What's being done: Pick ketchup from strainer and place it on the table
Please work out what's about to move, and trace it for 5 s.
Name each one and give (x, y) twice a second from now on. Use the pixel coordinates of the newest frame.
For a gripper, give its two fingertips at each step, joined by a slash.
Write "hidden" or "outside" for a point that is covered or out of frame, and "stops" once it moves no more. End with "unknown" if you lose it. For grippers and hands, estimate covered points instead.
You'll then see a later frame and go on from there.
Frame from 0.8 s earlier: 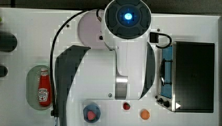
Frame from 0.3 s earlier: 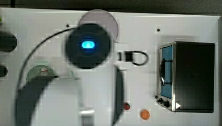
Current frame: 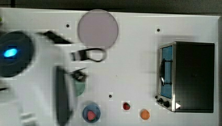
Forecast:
red ketchup bottle: hidden (44, 88) (44, 88) (44, 88) (44, 88) (44, 88) (44, 86) (44, 79) (43, 70) hidden hidden
gripper: (78, 75)/(58, 63) (39, 91)/(18, 88) (34, 95)/(14, 94) (45, 91)/(28, 90) (49, 92)/(33, 90) (50, 90)/(39, 89) (51, 92)/(40, 91) (41, 86)/(28, 84) (60, 67)/(47, 63) (119, 61)/(107, 56) (128, 72)/(118, 67)

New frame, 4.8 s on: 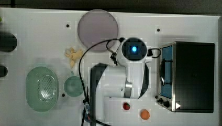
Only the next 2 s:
gripper: (130, 68)/(119, 62) (123, 77)/(113, 73) (122, 77)/(109, 72) (126, 68)/(110, 59) (126, 57)/(107, 41)

